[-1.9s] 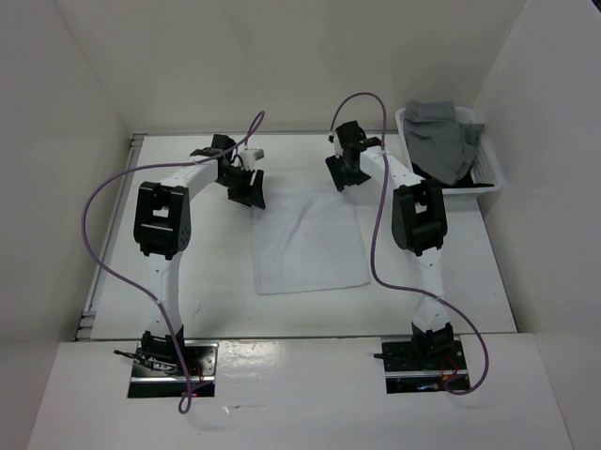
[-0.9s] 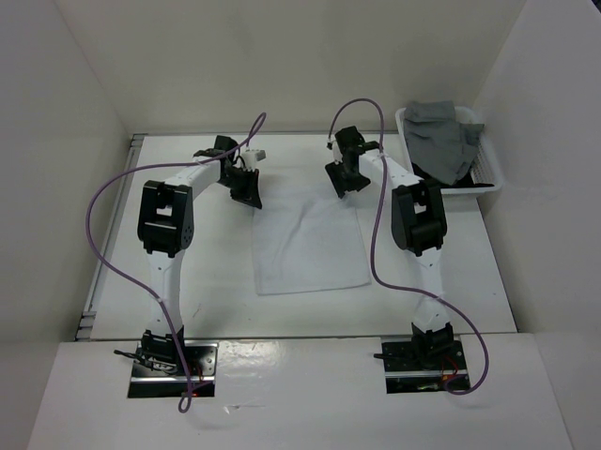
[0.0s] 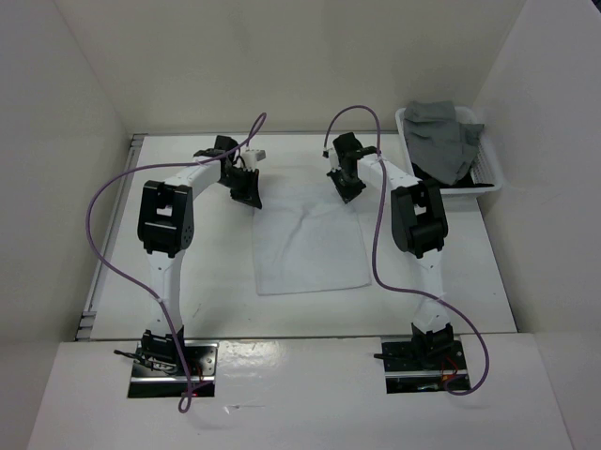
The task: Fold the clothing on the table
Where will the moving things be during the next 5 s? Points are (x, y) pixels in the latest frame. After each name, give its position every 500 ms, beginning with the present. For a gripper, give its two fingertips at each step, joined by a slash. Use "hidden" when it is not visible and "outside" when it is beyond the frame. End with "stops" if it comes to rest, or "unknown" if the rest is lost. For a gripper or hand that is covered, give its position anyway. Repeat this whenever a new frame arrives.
white cloth: (308, 240) (313, 238) (310, 237) (308, 235) (308, 235) (308, 235) (308, 235) (308, 235) (308, 235) (304, 231) (299, 225)
robot's left gripper: (260, 207)/(260, 207) (259, 205)/(259, 205) (238, 176)/(254, 179) (245, 190)/(261, 191) (249, 188)/(263, 189) (256, 189)/(264, 190) (259, 187)/(265, 187) (263, 187)/(263, 187) stops
robot's right gripper: (348, 201)/(348, 201) (352, 200)/(362, 195) (352, 191)/(368, 184) (344, 189)/(359, 183) (341, 191)/(355, 185) (335, 182)/(348, 177) (338, 182)/(352, 177) (338, 184)/(351, 180) (342, 180)/(351, 178) (339, 182)/(346, 180) (342, 182)/(342, 182)

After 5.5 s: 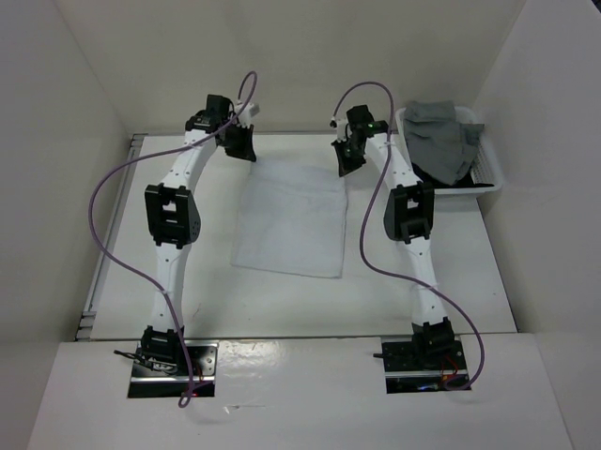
white cloth: (293, 218) (297, 201) (299, 198) (296, 194) (297, 201) (299, 207) (298, 215) (298, 222) (300, 228) (308, 233) (312, 235)
robot's left gripper: (255, 160)/(255, 160) (254, 150)/(254, 150) (252, 147)/(252, 147) (239, 151)/(239, 151) (238, 164)/(238, 164) (241, 180)/(241, 180) (237, 194)/(237, 194) (236, 201)/(236, 201) (237, 212)/(237, 212) (235, 235)/(239, 237) (237, 232)/(240, 235)
robot's right gripper: (341, 175)/(341, 175) (346, 151)/(346, 151) (348, 145)/(348, 145) (346, 141)/(346, 141) (350, 170)/(350, 170) (354, 166)/(354, 166) (352, 180)/(352, 180) (350, 193)/(350, 193) (350, 198)/(350, 198) (359, 214)/(363, 210) (355, 237)/(364, 222)

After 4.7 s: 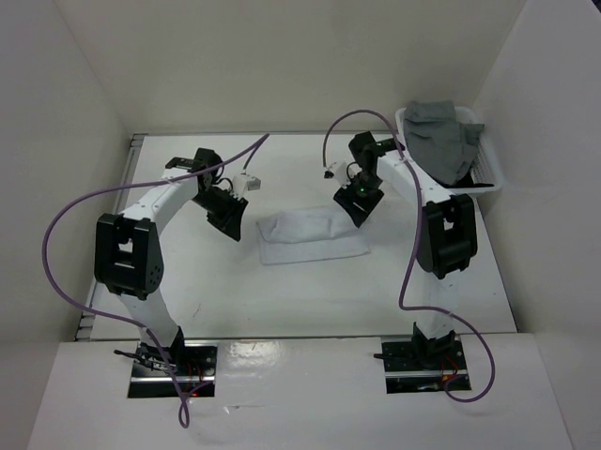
white cloth: (312, 235) (312, 235) (312, 235) (312, 235) (312, 235) (312, 235) (309, 230) (306, 224) stops
robot's left gripper: (236, 236)/(239, 239) (240, 227)/(243, 229) (248, 231)/(252, 233) (237, 227)/(241, 229) (241, 219)/(246, 221) (238, 214)/(244, 215) (241, 216)/(246, 218) (240, 217)/(246, 218) (245, 205)/(256, 208) (264, 219)/(274, 221) (267, 220)/(277, 221)
robot's right gripper: (357, 226)/(366, 214) (351, 239)/(361, 224) (338, 237)/(348, 222) (330, 232)/(341, 218) (317, 237)/(326, 222) (309, 247)/(319, 232) (341, 244)/(355, 232) (331, 222)/(345, 211) (320, 207)/(335, 197) (332, 204)/(348, 192) (337, 210)/(353, 198)

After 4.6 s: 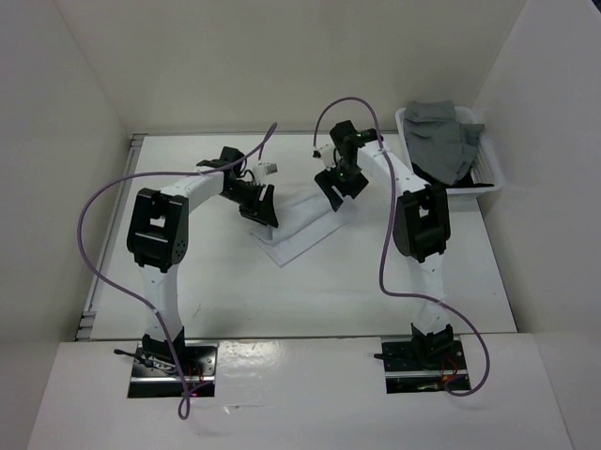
white cloth: (304, 221) (304, 221) (304, 221) (304, 221) (304, 221) (304, 221) (304, 221) (303, 222) (304, 226) (309, 233) (314, 236)
robot's left gripper: (268, 223)/(277, 225) (268, 215)/(278, 217) (281, 216)/(287, 217) (279, 217)/(285, 219) (271, 215)/(278, 217) (267, 220)/(280, 223) (275, 226)/(278, 227) (283, 219)/(283, 219) (305, 238)/(306, 239) (312, 246)/(313, 248) (326, 256)/(328, 263)
robot's right gripper: (335, 210)/(351, 198) (337, 211)/(353, 199) (338, 212)/(355, 200) (339, 212)/(355, 200) (339, 213)/(355, 201) (339, 212)/(356, 200) (340, 212)/(356, 200) (341, 213)/(357, 201) (389, 189)/(410, 182) (399, 182)/(421, 177) (396, 182)/(418, 177)

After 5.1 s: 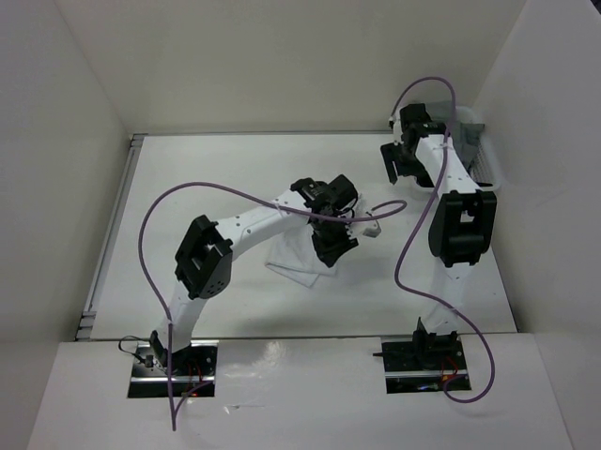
white cloth: (315, 235) (315, 235) (315, 235) (314, 235) (309, 235) (305, 234) (304, 235) (303, 235) (302, 235) (302, 224) (306, 218)
robot's left gripper: (329, 258)/(331, 266) (274, 226)/(286, 234) (278, 240)/(291, 248) (279, 242)/(289, 247) (279, 247)/(279, 247) (269, 240)/(269, 240) (259, 230)/(269, 230) (249, 234)/(263, 237) (251, 235)/(265, 240) (249, 233)/(263, 238) (253, 236)/(268, 241)
robot's right gripper: (394, 183)/(416, 177) (373, 189)/(394, 182) (348, 197)/(367, 187) (337, 207)/(354, 197) (336, 207)/(354, 197) (337, 211)/(354, 200) (323, 201)/(340, 190) (298, 195)/(314, 184) (294, 209)/(309, 198) (297, 199)/(314, 189) (312, 187)/(330, 180)

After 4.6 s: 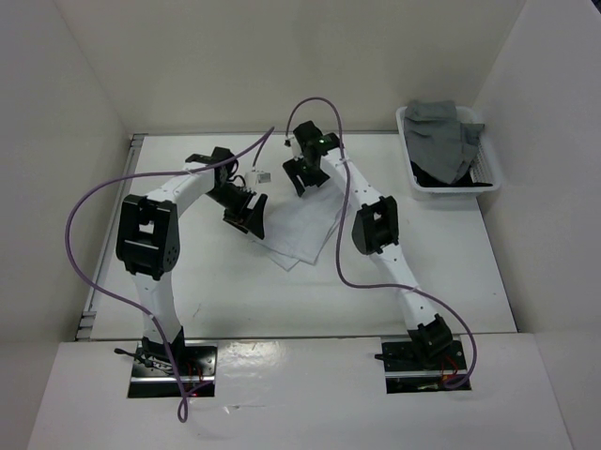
white cloth: (302, 221) (307, 217) (312, 213) (313, 212) (310, 215) (308, 216) (307, 217) (305, 220) (305, 220) (306, 213) (296, 221)
robot's left gripper: (249, 233)/(264, 237) (254, 235)/(270, 240) (255, 222)/(272, 226) (264, 232)/(264, 232) (258, 234)/(258, 234) (256, 234)/(256, 234) (256, 236)/(256, 236) (256, 237)/(256, 237) (256, 237)/(256, 237) (257, 231)/(257, 231) (256, 231)/(256, 231)
robot's right gripper: (300, 195)/(317, 186) (312, 186)/(330, 178) (317, 163)/(336, 154) (322, 165)/(341, 156) (339, 174)/(356, 168) (339, 188)/(354, 184) (343, 197)/(352, 195) (339, 209)/(343, 209) (343, 208)/(343, 208) (348, 185)/(348, 185) (305, 201)/(305, 201)

